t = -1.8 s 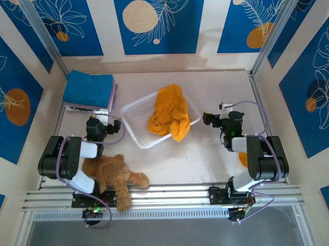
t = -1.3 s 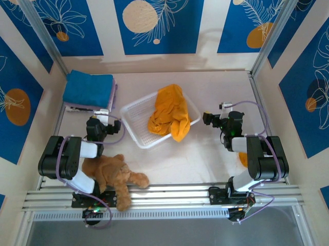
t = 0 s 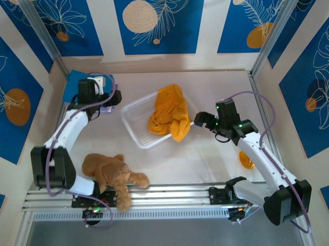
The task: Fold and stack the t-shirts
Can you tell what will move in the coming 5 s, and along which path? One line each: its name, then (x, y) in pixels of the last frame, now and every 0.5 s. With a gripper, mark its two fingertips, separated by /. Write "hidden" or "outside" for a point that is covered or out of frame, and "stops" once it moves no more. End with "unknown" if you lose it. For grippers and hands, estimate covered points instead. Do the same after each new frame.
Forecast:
orange t-shirt: (170, 113) (175, 114) (182, 115) (196, 116) (203, 115) (205, 114) (208, 114) (211, 111) (217, 104) (225, 91) (228, 89)
white plastic basket: (160, 116) (166, 119) (174, 122) (192, 128) (202, 127) (208, 126) (213, 124) (218, 121) (225, 113) (234, 99) (238, 97)
robot's left gripper: (102, 97)/(119, 95) (128, 104)/(141, 101) (143, 124)/(156, 119) (166, 132)/(179, 127) (168, 129)/(183, 126) (155, 123)/(170, 119) (149, 122)/(164, 118) (148, 122)/(163, 118) (148, 124)/(163, 120) stops
robot's right gripper: (199, 119)/(216, 126) (193, 129)/(209, 138) (201, 132)/(216, 143) (211, 131)/(226, 145) (207, 127)/(222, 141) (209, 126)/(225, 137) (216, 115)/(233, 123) (205, 122)/(221, 130) (217, 110)/(232, 119) (226, 100)/(241, 106) (231, 97)/(241, 102)

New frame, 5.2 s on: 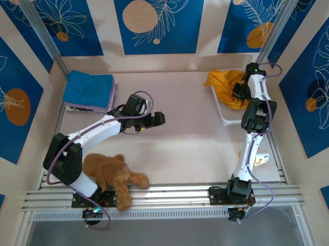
orange t-shirt: (230, 88) (232, 80) (215, 40) (169, 89) (141, 118) (141, 118) (141, 118) (145, 115) (155, 107) (173, 108) (166, 126)
robot's left gripper: (148, 125)/(163, 121) (137, 118)/(152, 114) (109, 120)/(124, 115) (104, 130)/(119, 124) (108, 138)/(122, 131) (119, 137)/(133, 131) (132, 126)/(142, 124) (144, 124)/(144, 124) (150, 88)/(150, 88) (153, 70)/(153, 70) (132, 102)/(139, 99)
robot's right gripper: (235, 98)/(238, 99) (242, 77)/(243, 77) (222, 32)/(222, 32) (158, 84)/(173, 81) (166, 128)/(179, 128) (174, 128)/(183, 129) (175, 129)/(181, 130) (178, 129)/(178, 129) (194, 105)/(194, 106) (165, 135)/(173, 134) (178, 127)/(188, 129)

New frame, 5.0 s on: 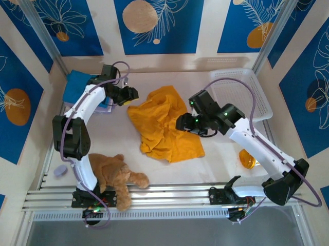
orange t-shirt: (166, 126) (166, 126) (166, 126) (166, 126) (165, 126) (161, 126) (157, 126) (156, 110) (169, 138) (172, 146) (171, 146)
robot's left gripper: (132, 102)/(138, 99) (146, 126)/(154, 127) (160, 112)/(169, 114) (164, 107)/(167, 108) (152, 93)/(153, 93) (116, 99)/(116, 99) (110, 99)/(111, 99) (95, 70)/(95, 70) (104, 116)/(104, 116) (104, 117)/(104, 117) (98, 115)/(98, 115)
robot's right gripper: (178, 127)/(188, 129) (185, 124)/(195, 127) (188, 120)/(197, 124) (192, 116)/(200, 120) (187, 116)/(195, 119) (177, 109)/(186, 110) (180, 109)/(181, 109) (192, 101)/(192, 101) (187, 155)/(199, 157) (189, 150)/(200, 154) (183, 136)/(193, 139)

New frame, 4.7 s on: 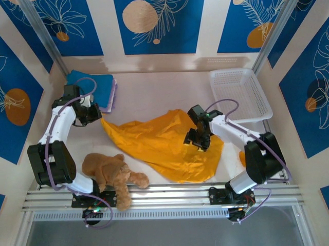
orange t-shirt: (172, 146) (171, 146) (171, 146) (160, 119) (152, 112) (151, 120) (151, 122) (152, 122) (146, 115) (148, 109) (155, 109)
robot's left gripper: (100, 117)/(101, 117) (97, 115)/(98, 115) (98, 114)/(98, 114) (91, 87)/(91, 87) (83, 95)/(83, 95) (95, 122)/(95, 122) (95, 123)/(95, 122) (95, 123)/(95, 122) (91, 107)/(91, 107) (81, 68)/(81, 68) (86, 48)/(86, 48)
robot's right gripper: (188, 145)/(198, 149) (178, 120)/(189, 123) (179, 111)/(184, 111) (184, 95)/(184, 95) (192, 123)/(199, 124) (194, 150)/(202, 152) (186, 162)/(193, 163) (187, 165)/(190, 165) (188, 143)/(188, 143) (206, 99)/(207, 99) (214, 89)/(215, 89)

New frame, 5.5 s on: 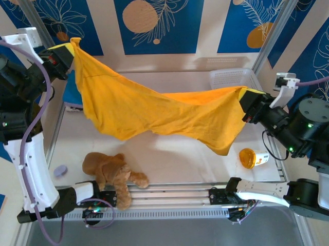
orange t-shirt: (153, 110) (141, 109) (150, 111) (159, 114) stops
robot's left gripper: (70, 45)/(70, 45) (50, 21)/(50, 21) (76, 34)/(76, 34) (113, 52)/(113, 52) (111, 67)/(120, 63) (99, 104)/(110, 101) (105, 130)/(114, 126) (103, 134)/(113, 130) (103, 135)/(112, 131) stops
robot's right gripper: (241, 89)/(242, 89) (243, 90)/(243, 90) (228, 86)/(229, 86) (208, 82)/(208, 82) (203, 76)/(212, 79) (207, 123)/(217, 127) (215, 141)/(223, 146) (216, 139)/(222, 142) (213, 144)/(217, 145) (211, 143)/(215, 145) (211, 144)/(214, 145)

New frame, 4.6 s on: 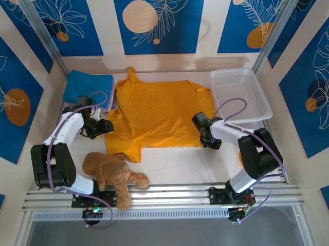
robot's left gripper: (102, 135)/(112, 132) (101, 135)/(110, 131) (101, 137)/(109, 134) (101, 138)/(107, 136) (106, 138)/(108, 137) (106, 139)/(106, 139) (107, 143)/(107, 143) (107, 128)/(107, 128) (107, 121)/(107, 121) (107, 118)/(107, 118) (106, 116)/(106, 116)
robot's right gripper: (211, 143)/(215, 145) (212, 144)/(213, 144) (213, 142)/(213, 142) (212, 142)/(212, 142) (212, 141)/(212, 141) (213, 141)/(214, 141) (214, 144)/(215, 144) (213, 141)/(213, 141) (213, 132)/(213, 132) (214, 128)/(214, 128) (211, 125)/(212, 125)

